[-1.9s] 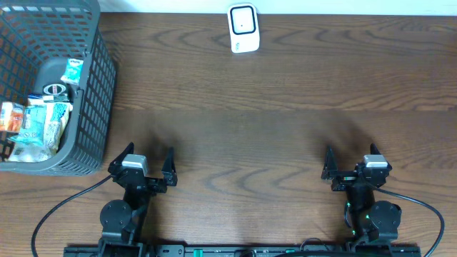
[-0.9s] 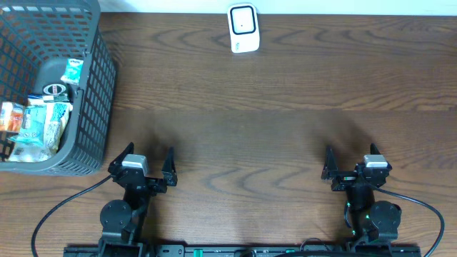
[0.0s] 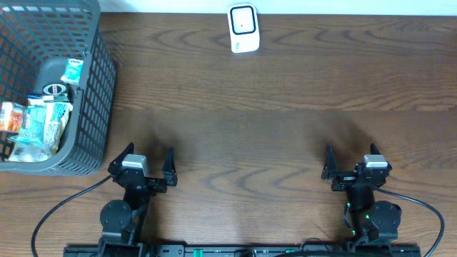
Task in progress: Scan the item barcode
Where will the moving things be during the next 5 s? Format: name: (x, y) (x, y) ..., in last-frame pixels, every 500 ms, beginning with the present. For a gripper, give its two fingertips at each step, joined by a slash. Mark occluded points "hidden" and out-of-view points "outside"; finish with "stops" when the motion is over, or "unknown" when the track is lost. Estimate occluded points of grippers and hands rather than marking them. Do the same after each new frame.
robot's left gripper: (133, 144)/(170, 148) (133, 144)/(170, 148) (132, 142)/(169, 146) (108, 139)/(157, 151) (138, 71)/(185, 101) (100, 10)/(147, 24) outside/(23, 11) (11, 81)/(47, 75) (38, 108)/(70, 103) (46, 117)/(73, 113) (54, 113)/(64, 112)

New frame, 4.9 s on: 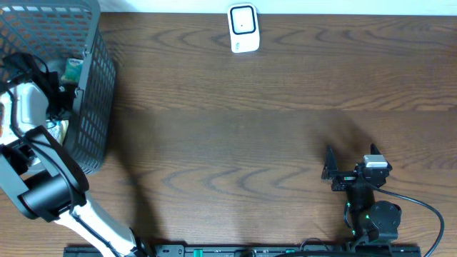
white and blue snack bag: (41, 128) (41, 128) (41, 128) (41, 128) (41, 127) (43, 121) (53, 117) (61, 113) stops
teal wipes packet: hidden (33, 126) hidden hidden hidden hidden hidden (54, 109) (54, 109) hidden hidden
dark green box with round label: (55, 91) hidden hidden hidden (55, 91) hidden hidden (54, 74) stops
robot's left gripper: (55, 115)/(65, 113) (41, 106)/(62, 101) (56, 130)/(79, 125) (45, 131)/(72, 125) (49, 133)/(64, 130) (58, 109)/(60, 109) (29, 47)/(30, 47) (15, 44)/(26, 38) (38, 99)/(70, 81) (63, 115)/(92, 100) (75, 123)/(101, 111)

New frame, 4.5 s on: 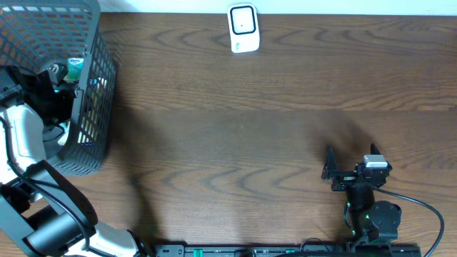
white and blue snack bag: (61, 113) (60, 110) (60, 107) (31, 70) (50, 43) (157, 41) (222, 83) (235, 115) (235, 116) (235, 116) (237, 110)
robot's left gripper: (63, 115)/(92, 100) (75, 123)/(101, 111) (82, 109)/(84, 108) (9, 64)/(11, 62) (2, 12)/(3, 10) (174, 24)/(176, 24) (224, 78)/(229, 78) (215, 74)/(233, 71) (211, 78)/(231, 80) (223, 104)/(249, 123) (224, 111)/(240, 124)

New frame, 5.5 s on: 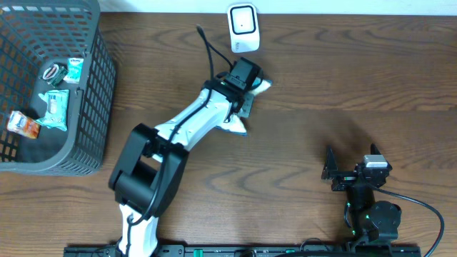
white and blue snack bag: (239, 102) (229, 89) (223, 97) (223, 97) (223, 98) (224, 100) (224, 100) (224, 100) (224, 100) (224, 100) (226, 103)
robot's left gripper: (231, 99)/(238, 101) (213, 81)/(228, 78) (212, 60)/(230, 58) (174, 38)/(182, 37) (211, 90)/(213, 91) (216, 103)/(219, 104) (220, 63)/(223, 63) (223, 84)/(227, 84) (210, 74)/(216, 75) (218, 102)/(224, 103) (222, 112)/(230, 115)

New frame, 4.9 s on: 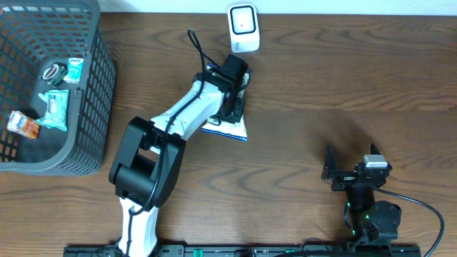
robot's left gripper: (223, 113)/(231, 115) (211, 75)/(236, 80) (216, 86)/(238, 91) (213, 72)/(235, 77) (221, 79)/(226, 80) (224, 96)/(232, 97) (209, 90)/(236, 95) (204, 116)/(225, 120) (199, 120)/(229, 125) (205, 80)/(237, 85) (212, 94)/(239, 99)

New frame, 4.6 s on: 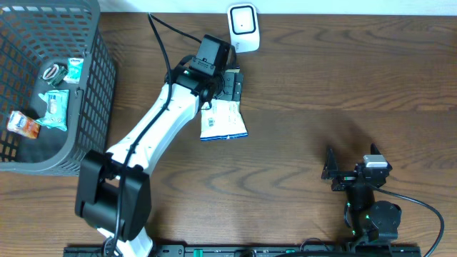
robot's left gripper: (206, 81)/(236, 85) (212, 94)/(239, 98) (213, 94)/(236, 101) (216, 77)/(240, 87) (190, 30)/(228, 44) (58, 16)/(105, 7) outside/(28, 30) (17, 88)/(43, 69) (39, 98)/(66, 88) (49, 103)/(65, 98) (53, 88)/(56, 86)

